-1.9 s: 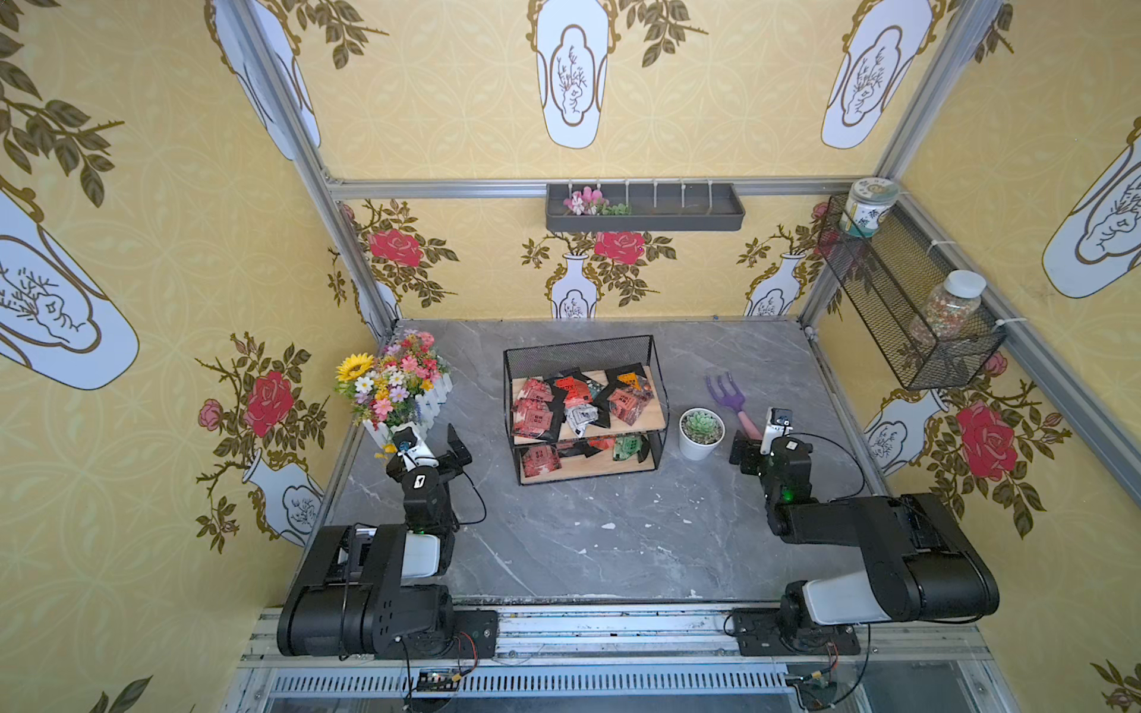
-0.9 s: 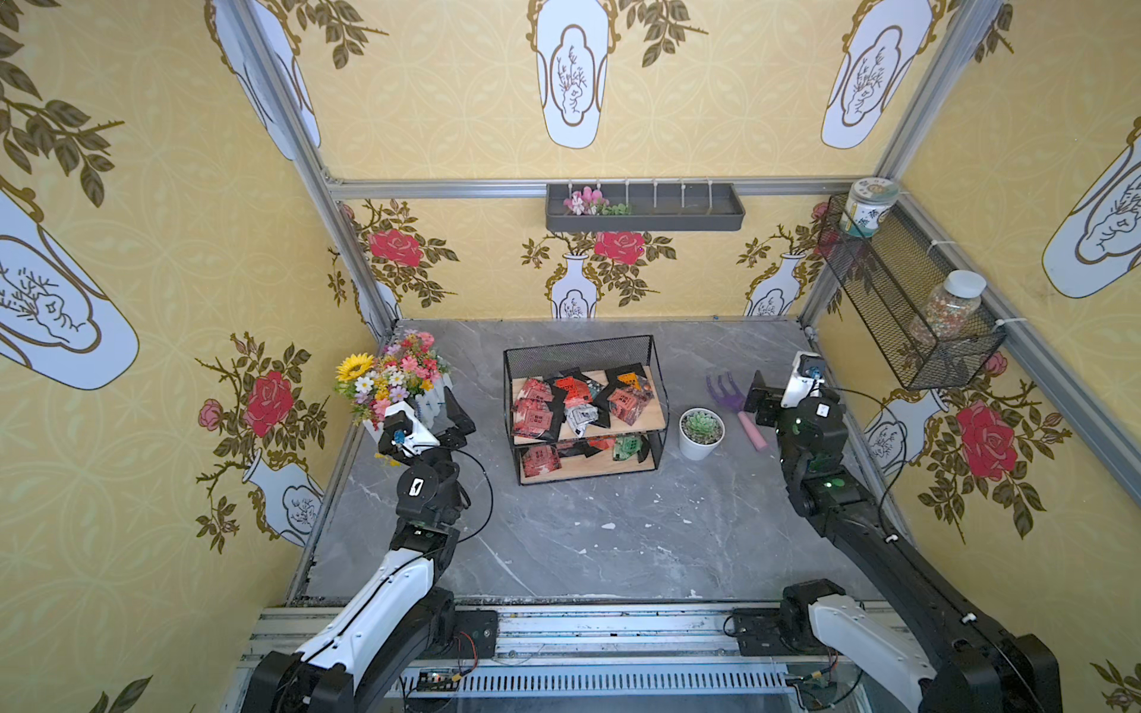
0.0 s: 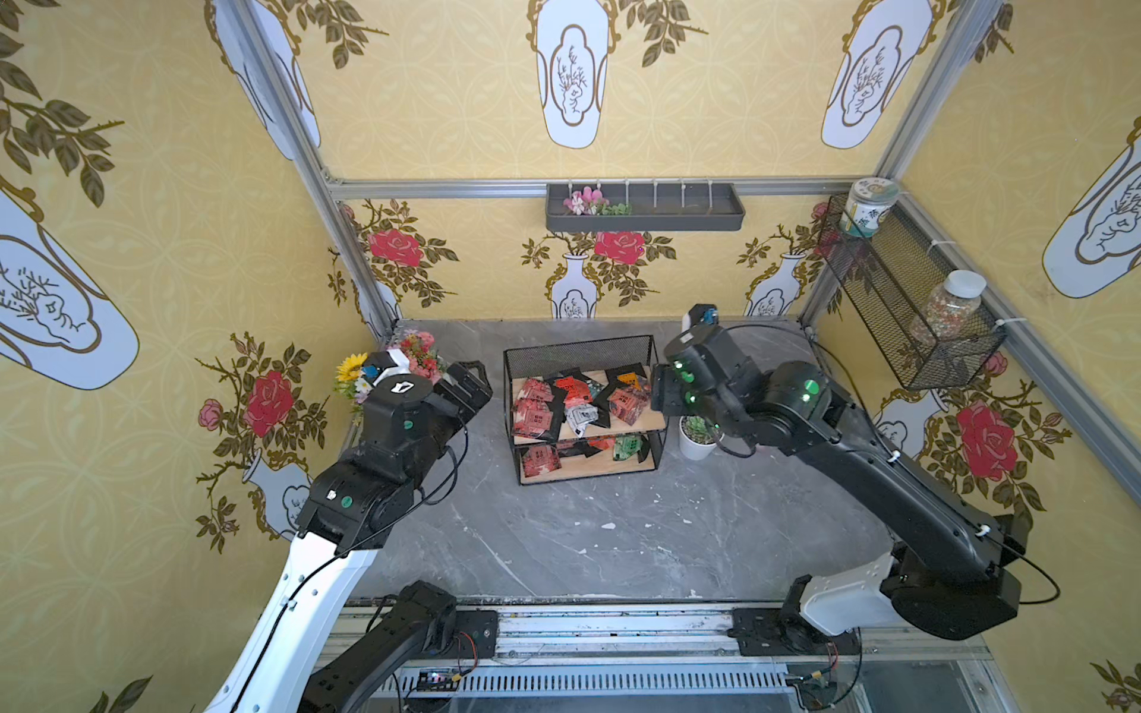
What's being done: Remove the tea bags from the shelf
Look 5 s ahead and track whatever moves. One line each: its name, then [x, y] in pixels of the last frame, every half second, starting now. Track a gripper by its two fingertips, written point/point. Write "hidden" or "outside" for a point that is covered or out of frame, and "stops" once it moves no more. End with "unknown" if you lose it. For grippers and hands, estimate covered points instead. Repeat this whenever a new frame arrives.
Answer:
left gripper: [456, 369]/[481, 367] [465, 405]/[487, 417] [479, 411]/[500, 423] [491, 416]/[508, 429] [497, 399]/[510, 414] [501, 393]/[512, 409] [505, 393]/[515, 407] stops
right gripper: [654, 376]/[688, 380] [570, 424]/[601, 421] [562, 424]/[593, 421] [564, 423]/[596, 418] [567, 421]/[599, 416] [568, 420]/[599, 415] [568, 419]/[599, 414] [568, 421]/[596, 416] [569, 424]/[588, 420] [575, 423]/[583, 421] [582, 422]/[589, 420]

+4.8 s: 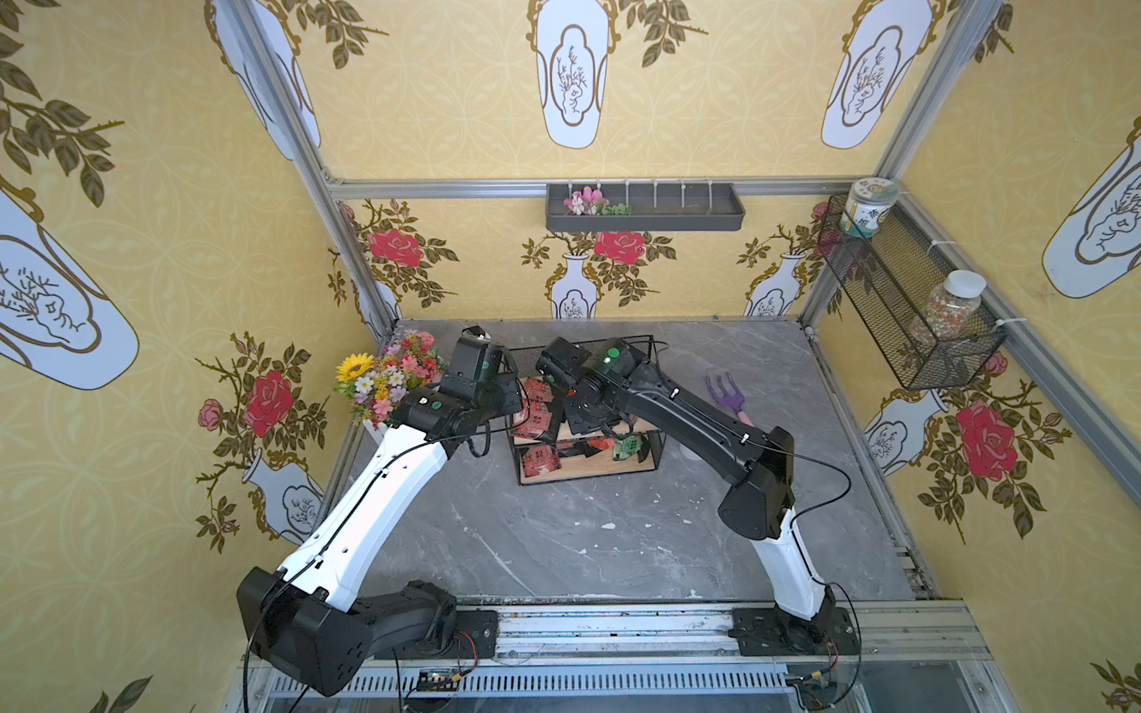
right gripper: [579, 421]/[587, 419] [585, 424]/[593, 423] [592, 442]/[599, 440] [641, 473]/[648, 471] [701, 504]/[708, 503] [674, 497]/[708, 495] [633, 463]/[666, 461] [553, 428]/[585, 424] [544, 429]/[575, 424] stops

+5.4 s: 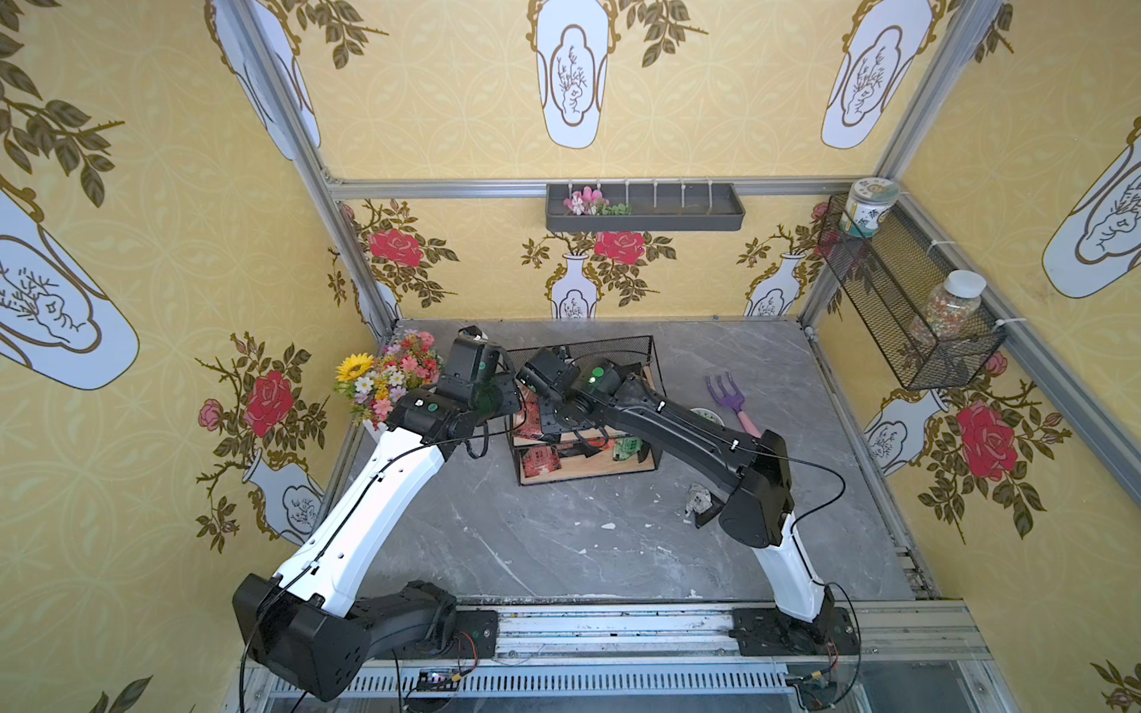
black tea bag with red label: [537, 422] [537, 424] [537, 424] [537, 424] [538, 423] [537, 422] [543, 409] [544, 395] [597, 437] [667, 466] [701, 475]
right gripper: [546, 431]/[572, 424] [550, 439]/[563, 421] [550, 442]/[558, 418] [545, 440]/[557, 416] [547, 436]/[556, 419] [551, 430]/[555, 422] [553, 421]/[556, 414] [554, 409]/[558, 402] [609, 451]/[613, 444] [675, 476]/[679, 469] [705, 482]/[708, 475]

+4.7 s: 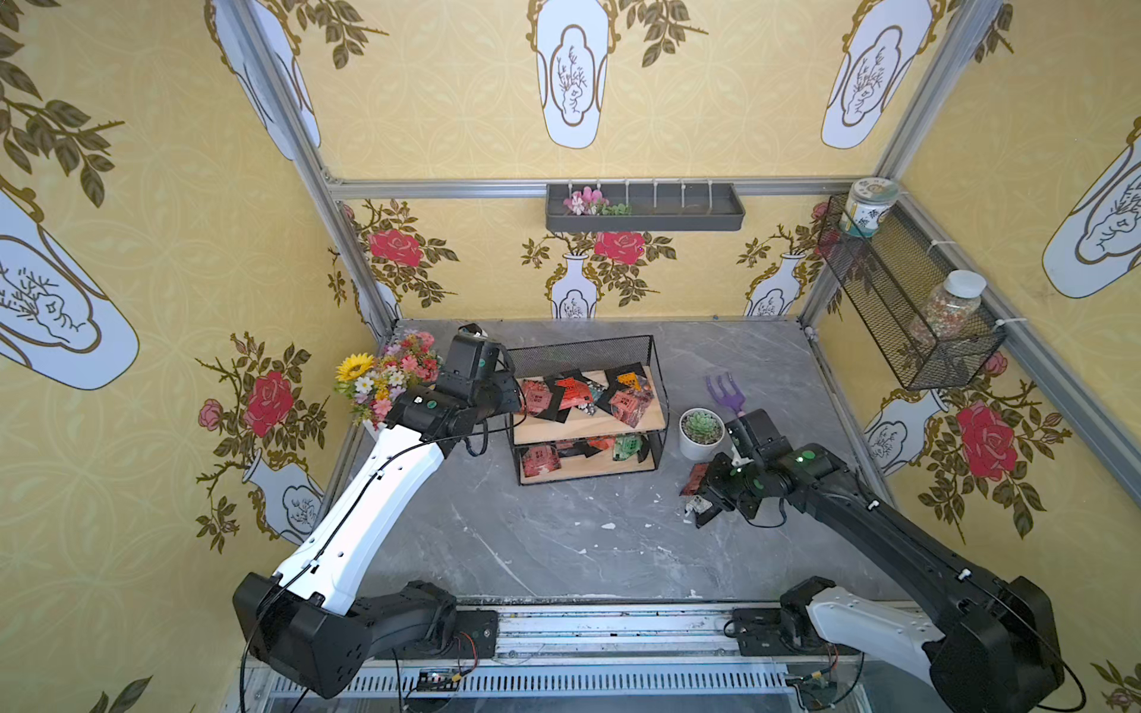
right gripper: [706, 487]/[710, 479] [707, 480]/[708, 469] [699, 468]/[698, 448] [620, 416]/[648, 412] [607, 412]/[637, 404] [601, 413]/[630, 402] [607, 414]/[627, 405] [615, 412]/[625, 408] [617, 409]/[624, 406] [656, 444]/[663, 441] [702, 486]/[709, 485]

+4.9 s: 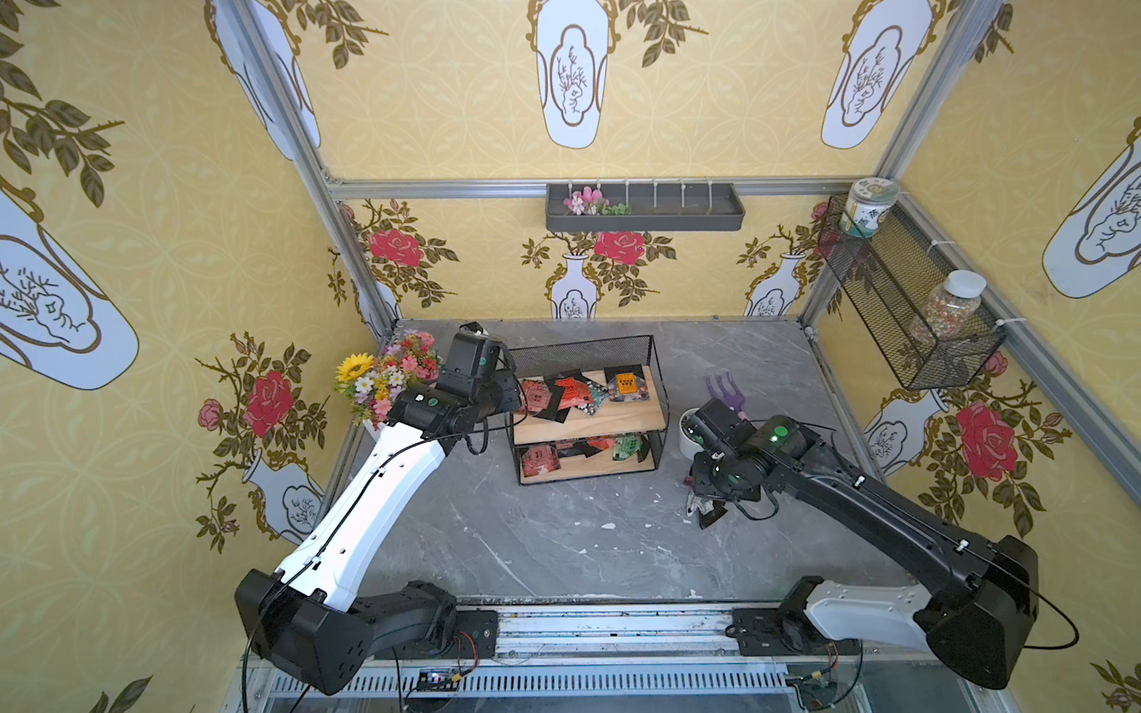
right gripper: [702, 487]/[710, 485] [699, 485]/[706, 485] [694, 477]/[720, 482] [686, 456]/[720, 461] [653, 425]/[687, 425] [607, 396]/[640, 392] [600, 389]/[633, 383] stops

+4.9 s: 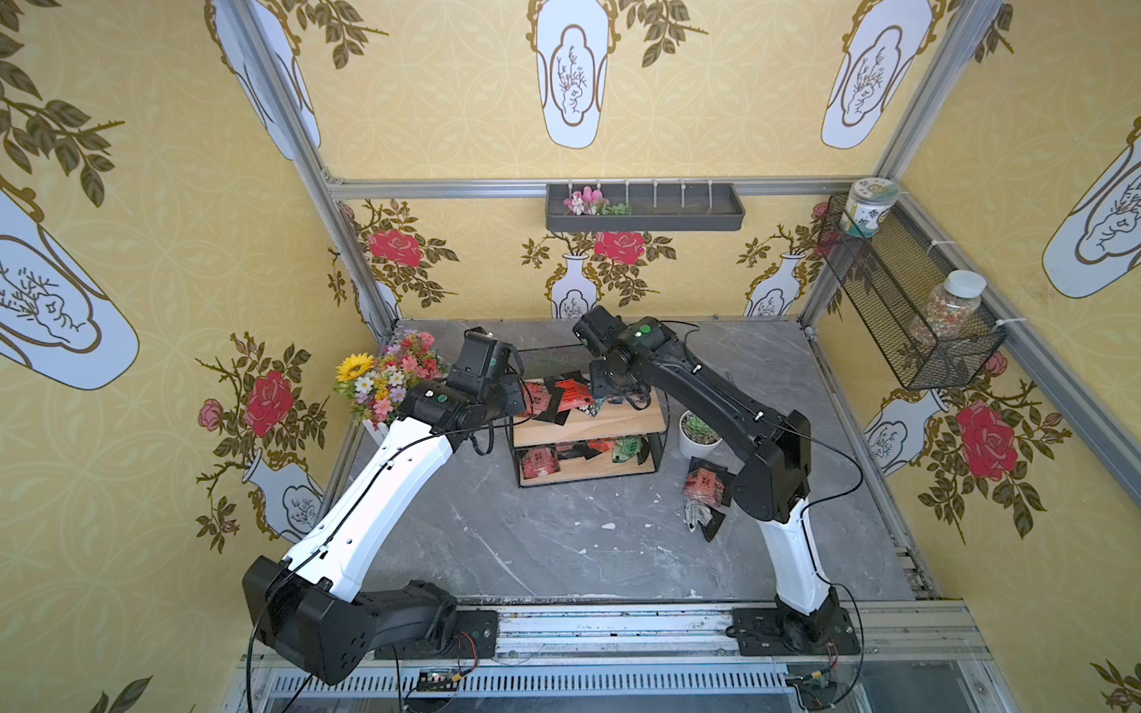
black tea bag with orange label: [628, 381] hidden hidden hidden hidden [722, 509] [742, 517] stops
right gripper: [601, 392]/[628, 385] [609, 392]/[620, 388] [615, 414]/[623, 411] [620, 439]/[629, 437] [667, 472]/[676, 470] [712, 502]/[723, 501] [696, 486]/[730, 491] [637, 441]/[669, 443] [581, 407]/[613, 402] [552, 402]/[584, 395] [540, 406]/[570, 399]

